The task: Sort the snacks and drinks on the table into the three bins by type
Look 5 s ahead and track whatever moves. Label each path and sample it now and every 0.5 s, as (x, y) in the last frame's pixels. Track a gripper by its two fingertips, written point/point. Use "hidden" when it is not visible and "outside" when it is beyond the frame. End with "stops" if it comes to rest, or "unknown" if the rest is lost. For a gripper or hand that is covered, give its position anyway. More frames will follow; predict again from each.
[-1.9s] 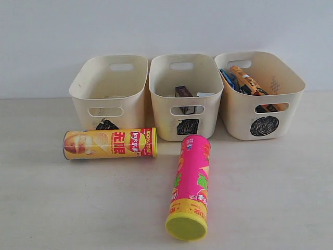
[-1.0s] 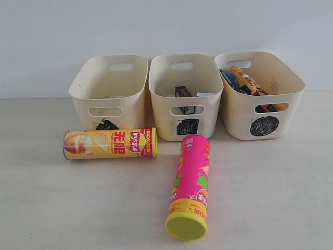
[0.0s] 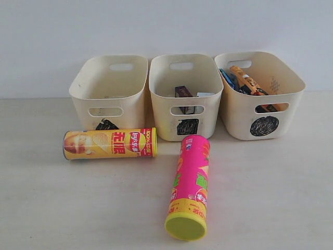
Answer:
robot's left gripper: outside outside outside outside outside (38, 126)/(40, 127) (147, 143)/(149, 144) (174, 148)/(190, 156) (177, 152)/(222, 172) (181, 161)/(224, 178) (173, 178)/(214, 197)

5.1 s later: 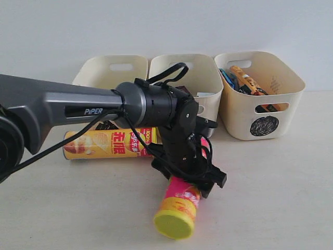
pink chip can with yellow lid: (185, 186) (181, 149) (165, 113) (133, 79) (101, 44) (106, 63) (116, 92) (119, 100) stops
robot's left gripper: (176, 180)/(210, 196) (179, 169)/(205, 186) (156, 92)/(185, 108) (80, 45)/(108, 52) (88, 36)/(113, 40) (99, 54)/(122, 58) (90, 43)/(123, 50) (66, 60)/(67, 62) (78, 108)/(79, 111) (76, 131)/(82, 162) (82, 132)/(91, 162)

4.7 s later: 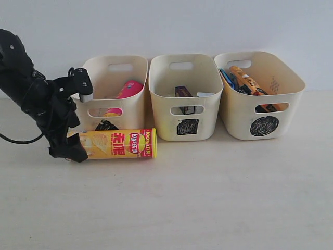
yellow Lay's chip can: (109, 144) (111, 149) (113, 154) (115, 161) (110, 152) (107, 127) (109, 96) (110, 65) (111, 62) (111, 76) (111, 86)
robot's left gripper: (78, 127)/(84, 159) (84, 133)/(93, 164) (86, 153)/(91, 179) (113, 159)/(120, 181) (112, 158)/(118, 180) (90, 54)/(113, 69) (87, 25)/(114, 31) (103, 52)/(127, 57) (98, 55)/(122, 58) (98, 55)/(122, 58) (95, 54)/(125, 58)

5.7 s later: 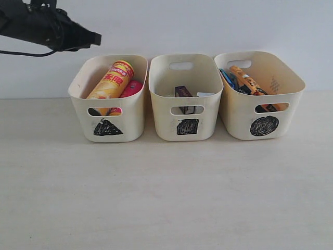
robot's left gripper: (87, 43)/(89, 43) (47, 49)/(49, 50) (0, 69)/(3, 70) outside outside outside outside outside stops

